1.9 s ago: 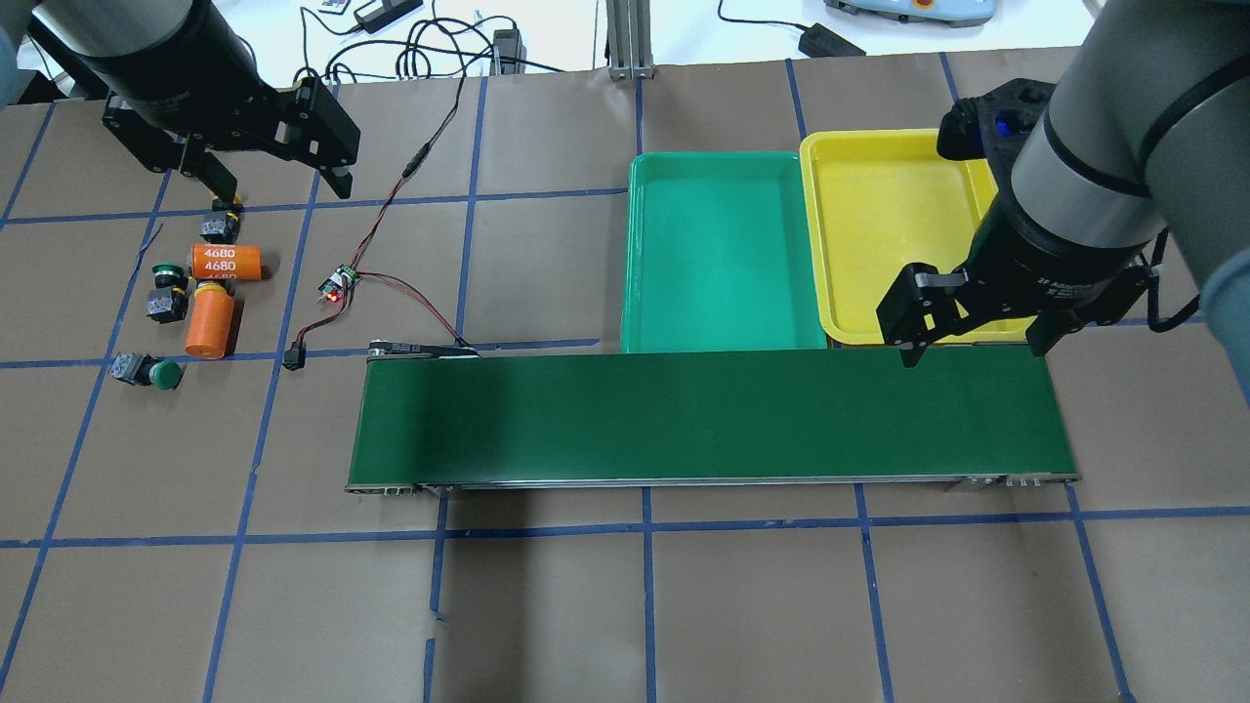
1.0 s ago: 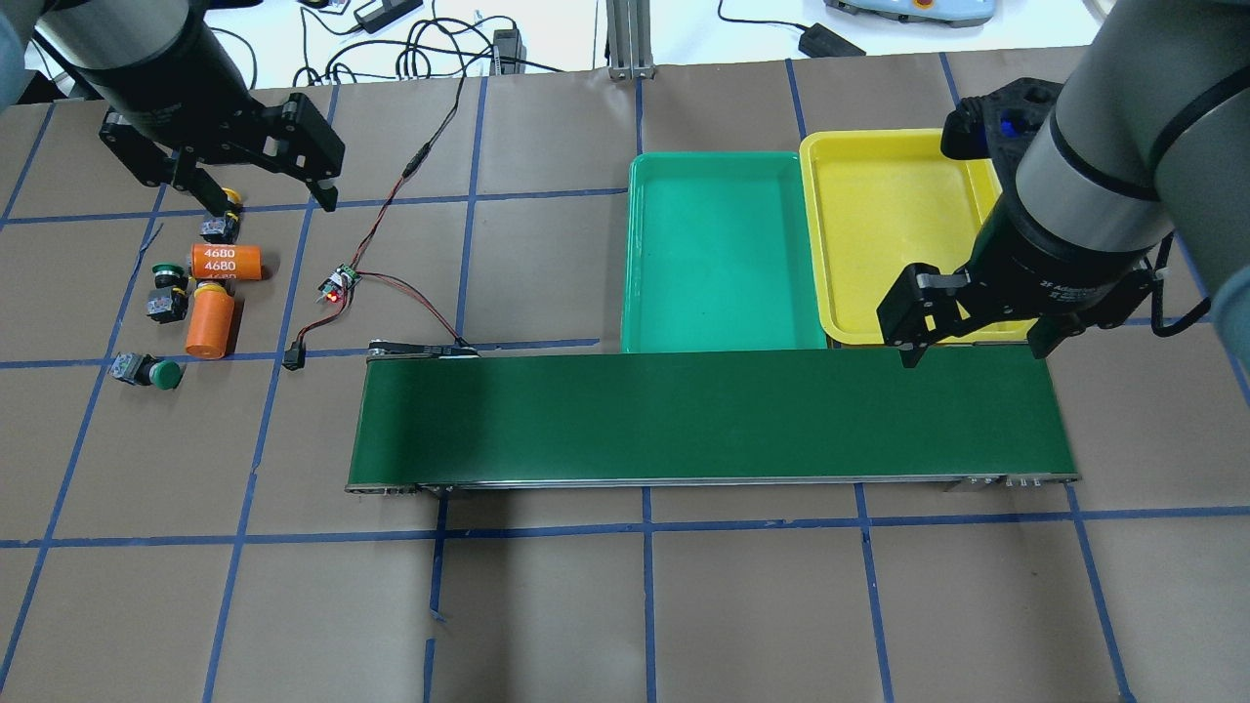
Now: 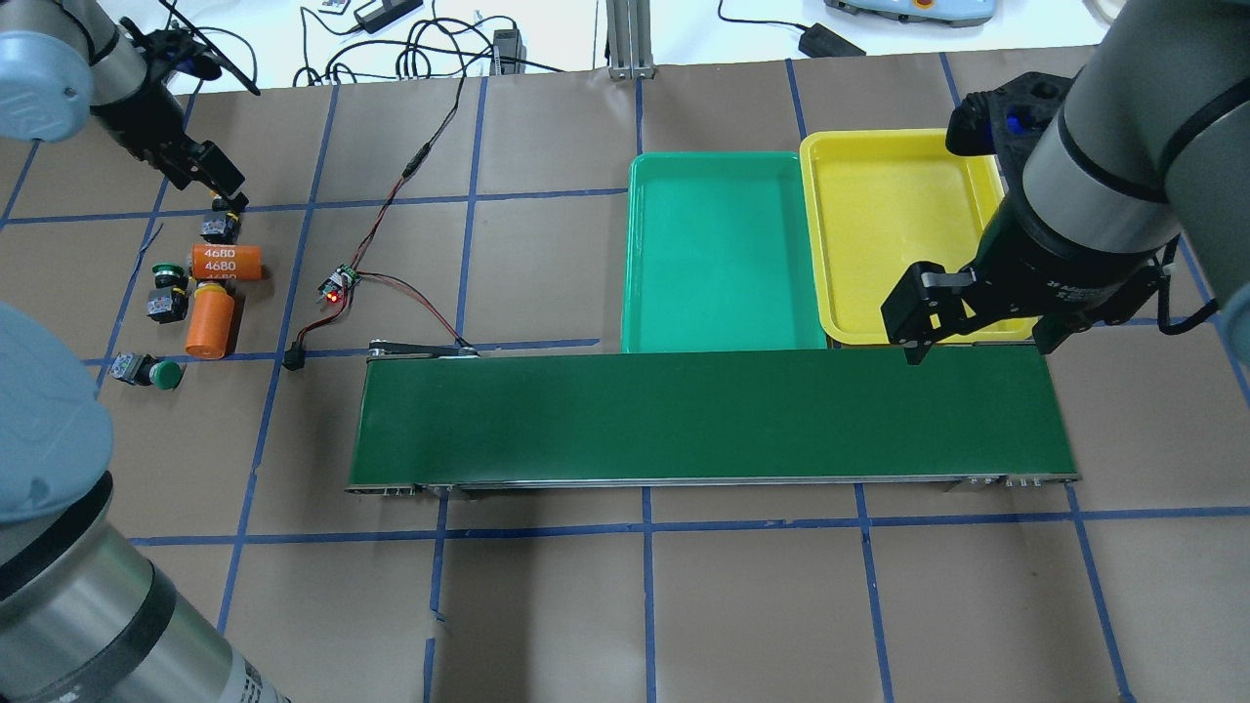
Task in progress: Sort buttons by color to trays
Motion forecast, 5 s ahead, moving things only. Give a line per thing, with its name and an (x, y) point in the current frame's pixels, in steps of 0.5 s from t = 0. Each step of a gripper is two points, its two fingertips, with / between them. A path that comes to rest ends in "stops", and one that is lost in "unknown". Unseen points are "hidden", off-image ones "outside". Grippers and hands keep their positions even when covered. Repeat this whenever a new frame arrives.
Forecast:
orange cylinder marked 4680: (226, 262) (227, 262) (228, 262) (241, 267) (295, 288) (348, 309) (392, 347) (425, 380) (441, 404) (465, 413) (485, 420)
robot's left gripper: (186, 186)/(239, 207) (192, 216)/(228, 246) (211, 244)/(243, 271) (224, 261)/(245, 277) (234, 263)/(261, 277) (340, 310)/(365, 334) (403, 357)/(417, 388) (437, 387)/(449, 421) (424, 359)/(449, 406) (292, 278)/(338, 319) (195, 283)/(253, 292)
robot's right gripper: (913, 353)/(1032, 344) (913, 365)/(1032, 356) (914, 367)/(1033, 358) (914, 368)/(1032, 359) (913, 368)/(1031, 359) (913, 373)/(1031, 364) (914, 378)/(1032, 369) (915, 377)/(1034, 369) (924, 373)/(1043, 366) (971, 358)/(1093, 357) (992, 351)/(1115, 355)

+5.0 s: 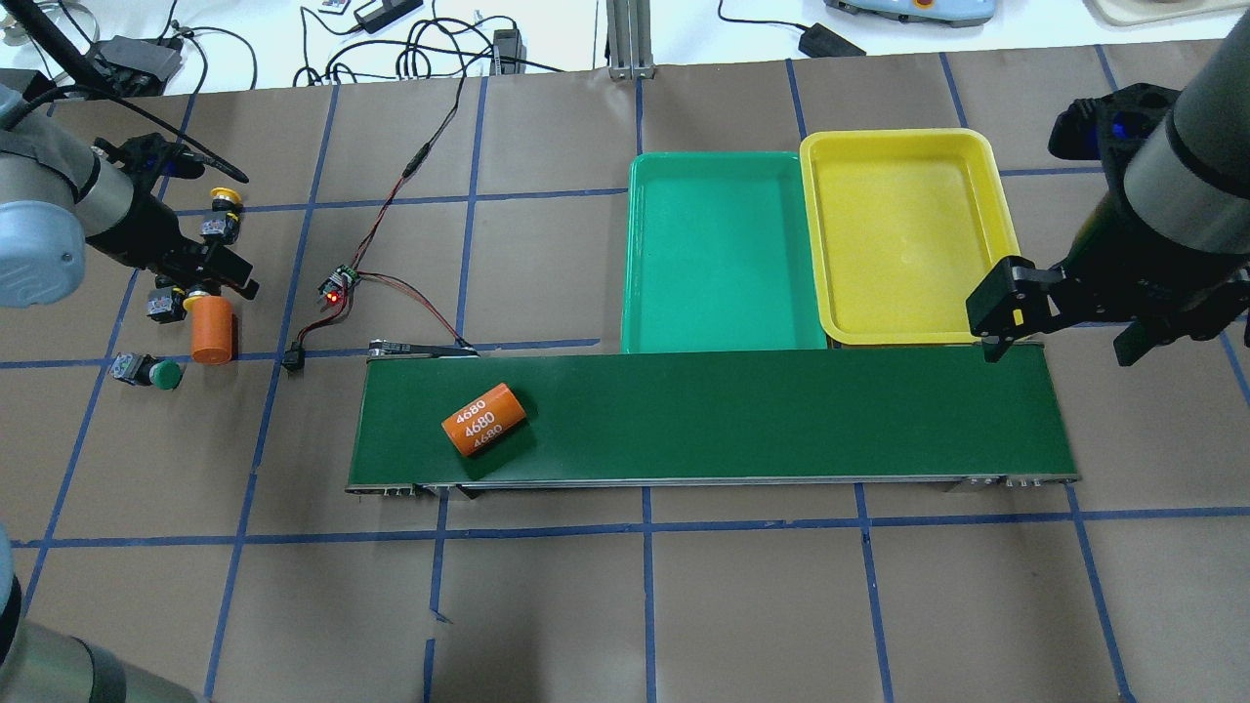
orange cylinder marked 4680: (484, 420) (497, 415) (508, 414) (523, 414) (541, 414) (555, 414) (569, 414) (580, 414) (593, 413) (607, 412) (622, 412)
plain orange cylinder: (211, 330) (211, 330) (212, 331) (233, 325) (298, 336) (397, 387) (432, 409) (450, 404) (465, 402) (480, 401) (495, 400)
robot's left gripper: (196, 283)/(254, 292) (184, 311)/(247, 301) (191, 333)/(247, 323) (205, 328)/(240, 320) (281, 329)/(320, 312) (380, 404)/(414, 378) (391, 417)/(443, 373) (246, 365)/(321, 326) (138, 369)/(213, 350) (116, 360)/(180, 370) (108, 353)/(167, 372)

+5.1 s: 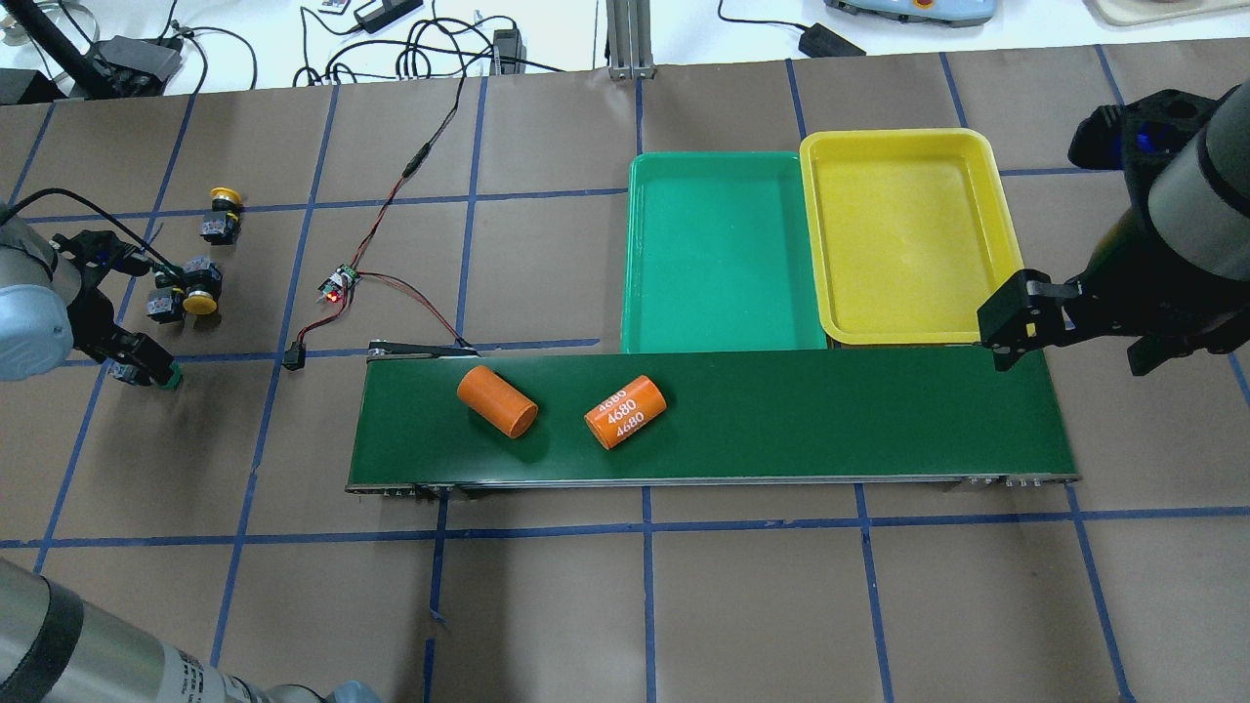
orange cylinder marked 4680: (625, 412) (637, 412) (651, 410) (667, 410) (680, 410) (694, 410) (713, 410) (728, 410) (744, 408) (753, 407) (765, 404)
plain orange cylinder: (498, 400) (510, 400) (523, 400) (538, 400) (551, 400) (565, 400) (582, 400) (595, 405) (607, 408) (616, 408) (631, 408)
green push button: (146, 371) (146, 371) (151, 366) (215, 367) (298, 366) (358, 374) (406, 386) (423, 387) (439, 387) (448, 387) (462, 387)
robot's left gripper: (109, 358)/(167, 377) (121, 370)/(174, 386) (134, 369)/(184, 382) (195, 380)/(254, 384) (299, 379)/(362, 373) (371, 405)/(434, 400) (302, 366)/(377, 360) (158, 303)/(227, 306) (106, 245)/(149, 276) (136, 251)/(154, 292) (146, 277)/(159, 318)

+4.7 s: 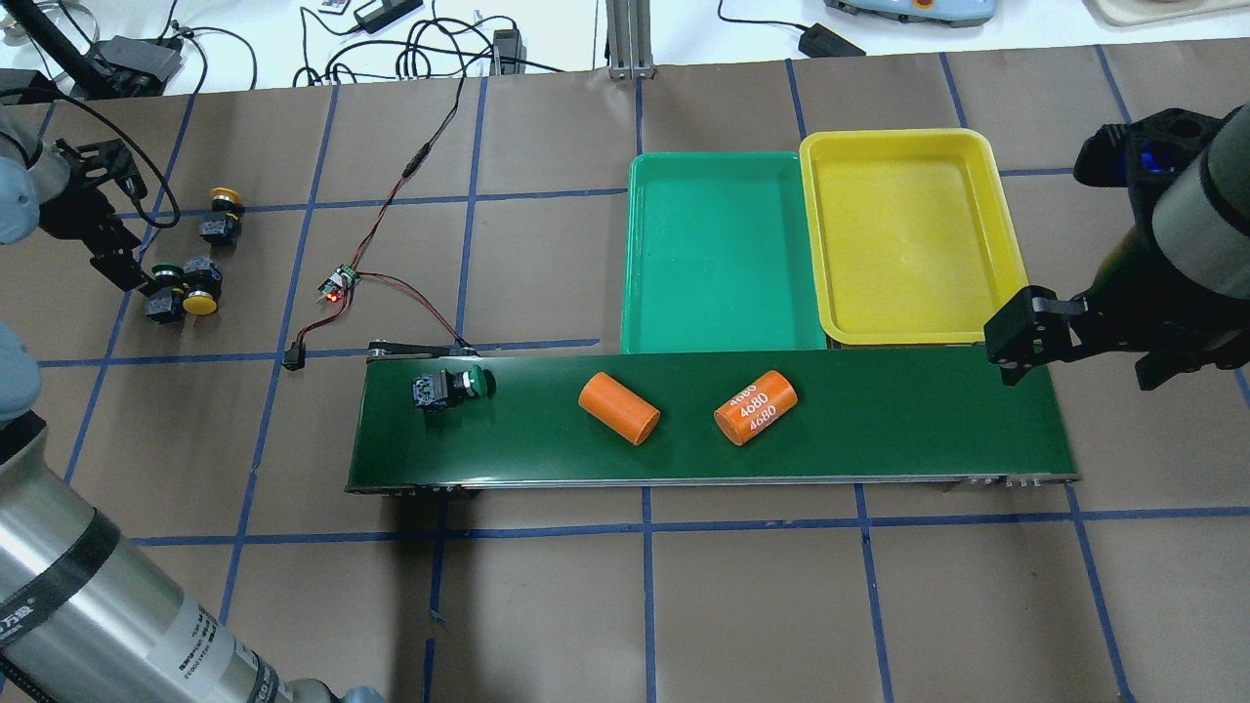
orange cylinder marked 4680: (756, 406) (772, 403) (787, 402) (802, 401) (818, 400) (836, 400) (852, 400) (868, 400) (881, 399) (900, 398) (919, 398)
plain orange cylinder: (619, 408) (639, 408) (654, 408) (669, 407) (685, 406) (701, 406) (718, 406) (734, 405) (748, 404) (766, 404) (783, 404)
green push button: (451, 387) (469, 387) (483, 387) (497, 387) (513, 387) (532, 387) (546, 387) (560, 387) (572, 385) (590, 385) (607, 385)
green push button: (166, 293) (166, 293) (167, 291) (169, 289) (164, 283) (190, 296) (307, 341) (388, 369) (417, 391) (440, 398) (459, 400)
robot's left gripper: (142, 265)/(157, 306) (149, 280)/(163, 321) (152, 279)/(164, 320) (163, 285)/(175, 320) (153, 293)/(166, 311) (180, 310)/(205, 320) (294, 353)/(326, 364) (383, 375)/(415, 392) (411, 405)/(446, 421) (375, 374)/(433, 397) (197, 278)/(262, 285)
robot's right gripper: (1008, 373)/(1134, 378) (1009, 374)/(1135, 379) (1009, 375)/(1135, 379) (1008, 375)/(1134, 380) (1009, 375)/(1135, 380) (1009, 375)/(1135, 381) (1009, 376)/(1134, 381) (1007, 377)/(1133, 382) (1004, 378)/(1128, 384) (1001, 345)/(1124, 351) (991, 311)/(1105, 316)

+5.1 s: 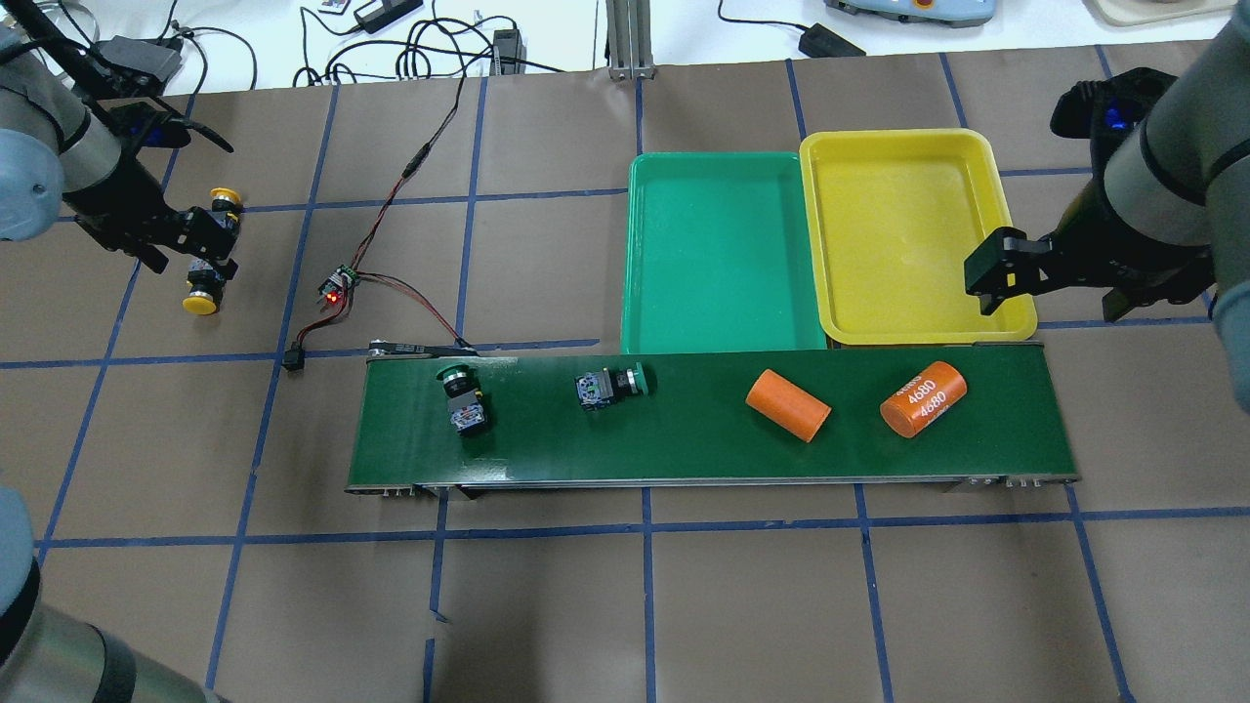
orange cylinder marked 4680: (924, 398) (940, 397) (954, 393) (969, 392) (985, 391) hidden hidden (1037, 392) (1043, 391) (1083, 407) hidden
plain orange cylinder: (787, 404) (805, 404) (822, 404) (839, 404) (855, 403) (871, 403) (887, 406) (907, 406) (925, 406) (940, 406) (952, 410)
green push button: (611, 385) (627, 385) (645, 385) (660, 384) (675, 383) (691, 383) (704, 383) (722, 383) (738, 383) (753, 383) (762, 390)
green push button: (463, 400) (479, 400) (495, 399) (511, 398) (526, 398) (542, 397) (554, 396) (571, 396) (589, 396) (605, 396) (620, 396)
yellow push button: (205, 285) (205, 285) (205, 285) (227, 297) (254, 312) (348, 367) (437, 412) (459, 411) (476, 410) (492, 410) (506, 410)
robot's left gripper: (170, 268)/(234, 273) (161, 266)/(221, 265) (178, 280)/(235, 277) (194, 285)/(219, 284) (213, 291)/(241, 291) (350, 378)/(381, 378) (429, 407)/(460, 409) (369, 361)/(439, 363) (233, 276)/(300, 274) (176, 210)/(238, 210) (182, 232)/(237, 233)
robot's right gripper: (989, 304)/(1102, 311) (974, 284)/(1080, 319) (913, 269)/(990, 340) (872, 280)/(939, 355) (844, 293)/(908, 369) (816, 313)/(878, 387) (777, 347)/(832, 417) (731, 349)/(778, 413) (721, 346)/(763, 410) (750, 349)/(784, 412) (757, 377)/(784, 426)

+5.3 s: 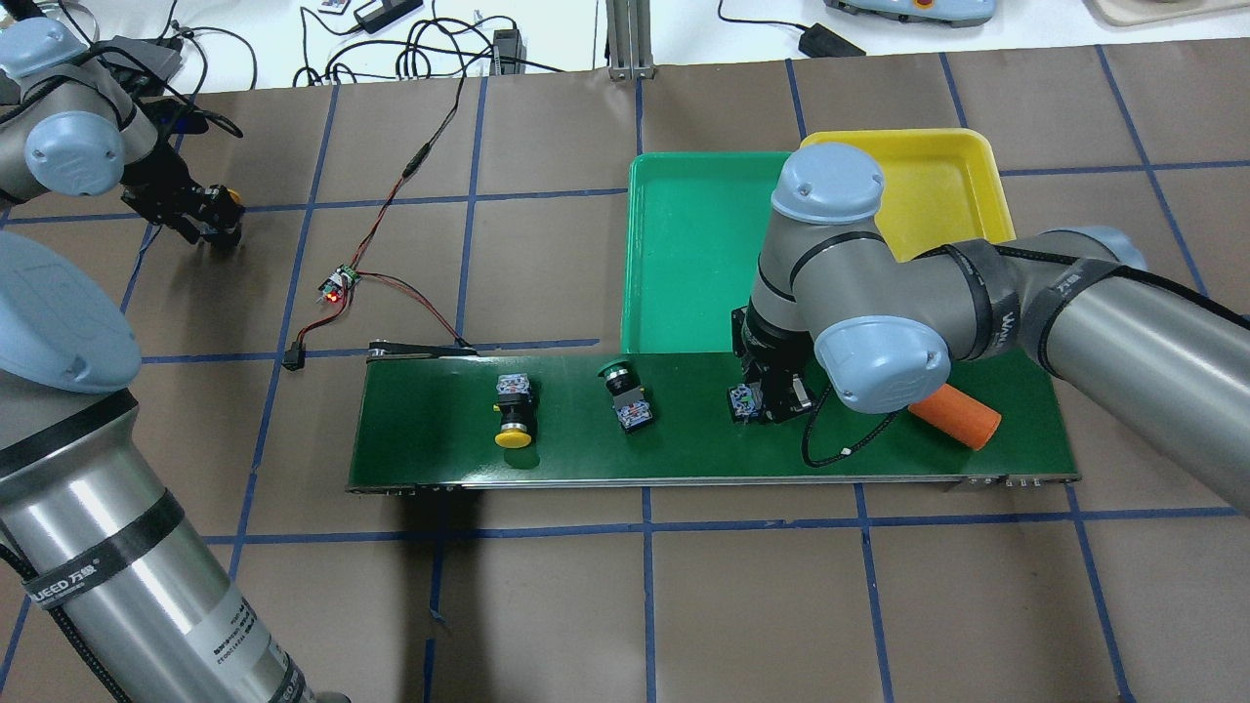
plain orange cylinder: (957, 414) (966, 415) (987, 412) (1001, 412) (1015, 412) (1034, 412) (1054, 410) (1092, 409) (1130, 408) (1186, 458) (1232, 488)
green push button: (764, 396) (759, 369) (756, 270) (763, 286) (766, 291) (766, 291) (766, 291) hidden hidden hidden hidden
green push button: (627, 396) (638, 394) (657, 394) (671, 394) (684, 393) (702, 392) (716, 392) (731, 392) (746, 392) (757, 395) (768, 392)
yellow push button: (514, 410) (525, 410) (544, 410) (558, 410) (570, 410) (589, 409) (604, 408) (618, 408) (632, 408) (648, 408) (662, 408)
yellow push button: (223, 217) (234, 219) (279, 223) (344, 294) (400, 355) (437, 395) (456, 404) (470, 404) (484, 404) (499, 403) (514, 402)
robot's left gripper: (189, 236)/(238, 238) (215, 236)/(239, 236) (273, 254)/(300, 252) (343, 338)/(375, 336) (406, 402)/(438, 401) (409, 418)/(455, 419) (356, 313)/(440, 312) (307, 233)/(402, 233) (290, 231)/(386, 231) (277, 225)/(371, 222) (274, 224)/(367, 220)
robot's right gripper: (753, 391)/(768, 418) (745, 346)/(761, 373) (745, 263)/(762, 287) (758, 230)/(794, 280) (790, 229)/(854, 282) (793, 291)/(882, 320) (778, 329)/(867, 336) (734, 353)/(816, 350) (710, 367)/(787, 362) (728, 391)/(789, 387) (753, 391)/(786, 389)

